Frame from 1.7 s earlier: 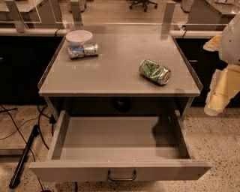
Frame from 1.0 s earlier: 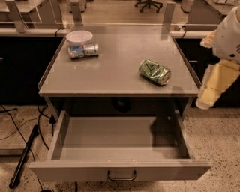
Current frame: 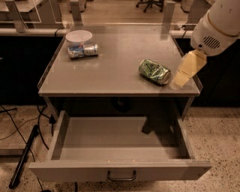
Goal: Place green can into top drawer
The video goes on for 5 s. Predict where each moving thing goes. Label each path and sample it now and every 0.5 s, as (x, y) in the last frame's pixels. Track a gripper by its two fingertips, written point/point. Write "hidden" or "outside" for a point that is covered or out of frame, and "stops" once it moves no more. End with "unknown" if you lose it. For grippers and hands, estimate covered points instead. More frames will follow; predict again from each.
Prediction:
robot gripper with yellow fingers: (174, 86)/(194, 40) (169, 84)/(191, 42) (161, 84)/(184, 44) (152, 84)/(174, 46) (145, 83)/(167, 47) (142, 81)/(163, 47) (142, 80)/(163, 48) (143, 81)/(163, 51) (142, 83)/(161, 53) (141, 85)/(160, 55) (141, 85)/(159, 57)

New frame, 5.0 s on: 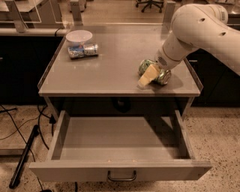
green can: (155, 72) (154, 72) (154, 72) (154, 70) (156, 68) (158, 69) (161, 72) (166, 77) (169, 92) (167, 105) (162, 110)
robot gripper with yellow fingers: (141, 85)/(159, 57) (144, 82)/(157, 61) (147, 79)/(156, 65) (147, 78)/(156, 63) (149, 76)/(158, 61) (152, 78)/(161, 61) (156, 81)/(165, 62) (162, 88)/(170, 67) (166, 104)/(172, 80) (166, 118)/(171, 92) (160, 123)/(164, 98)

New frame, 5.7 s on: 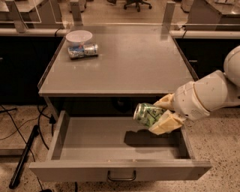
green can: (154, 117) (143, 122) (132, 126) (127, 126) (124, 126) (123, 127) (121, 128) (119, 130) stops
robot gripper with yellow fingers: (153, 131)/(156, 105) (142, 135)/(144, 109) (132, 139)/(134, 115) (126, 138)/(128, 116) (122, 137)/(125, 116) (121, 138)/(124, 117) (119, 139)/(122, 118) (117, 140)/(120, 120) stops

